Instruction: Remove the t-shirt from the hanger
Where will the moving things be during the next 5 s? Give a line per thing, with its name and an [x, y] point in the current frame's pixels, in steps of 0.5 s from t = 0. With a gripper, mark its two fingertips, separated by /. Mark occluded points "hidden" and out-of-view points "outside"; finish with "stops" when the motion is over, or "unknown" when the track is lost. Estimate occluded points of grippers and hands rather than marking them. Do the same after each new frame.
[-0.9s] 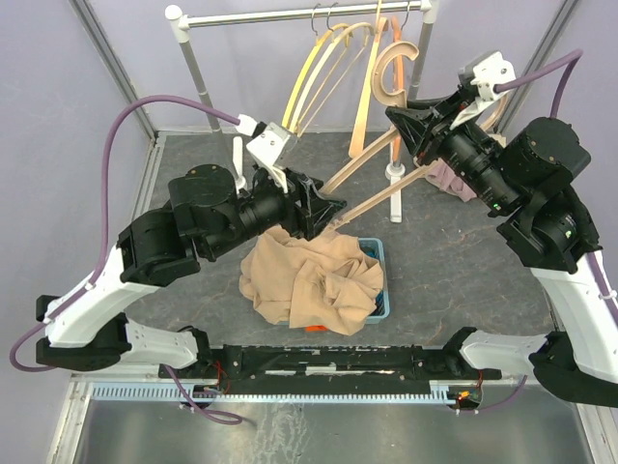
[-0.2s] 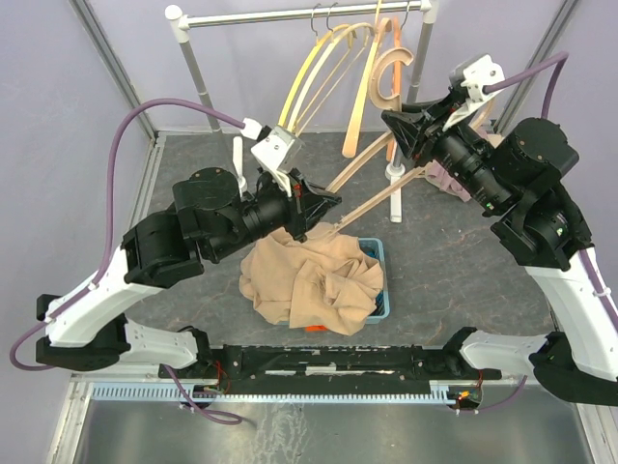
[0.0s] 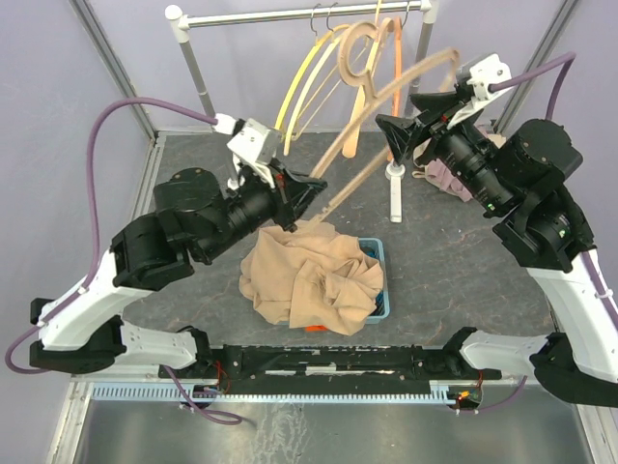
beige plastic hanger: [377, 124] [257, 89] [229, 94] [231, 114] [243, 130] [252, 131] [261, 114] [275, 85] [276, 79] [275, 75] [272, 73]
robot's left gripper: [324, 180]/[324, 180] [243, 145]/[243, 145] [214, 156]/[214, 156] [220, 178]/[220, 178] [228, 186]/[228, 186] [239, 185]/[239, 185] [252, 156]/[252, 156] [264, 125]/[264, 125] [263, 120]/[263, 120] [262, 117]/[262, 117] [235, 133]/[270, 135]
robot's right gripper: [380, 115]/[412, 95] [426, 92]/[480, 80] [424, 93]/[478, 83] [423, 94]/[476, 84] [421, 95]/[473, 85] [415, 100]/[466, 89] [427, 102]/[478, 92] [434, 106]/[485, 96] [430, 106]/[481, 96] [431, 111]/[482, 101] [424, 142]/[471, 135]

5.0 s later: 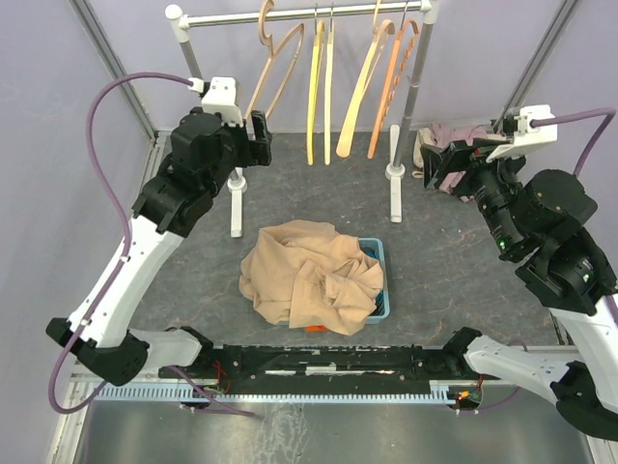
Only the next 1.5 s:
robot's left gripper: [232, 133]/[268, 135] [174, 154]/[214, 146] [170, 159]/[212, 151] [176, 161]/[218, 155]
robot's right gripper: [426, 145]/[473, 139] [455, 162]/[502, 173] [465, 170]/[510, 186] [464, 170]/[509, 186]

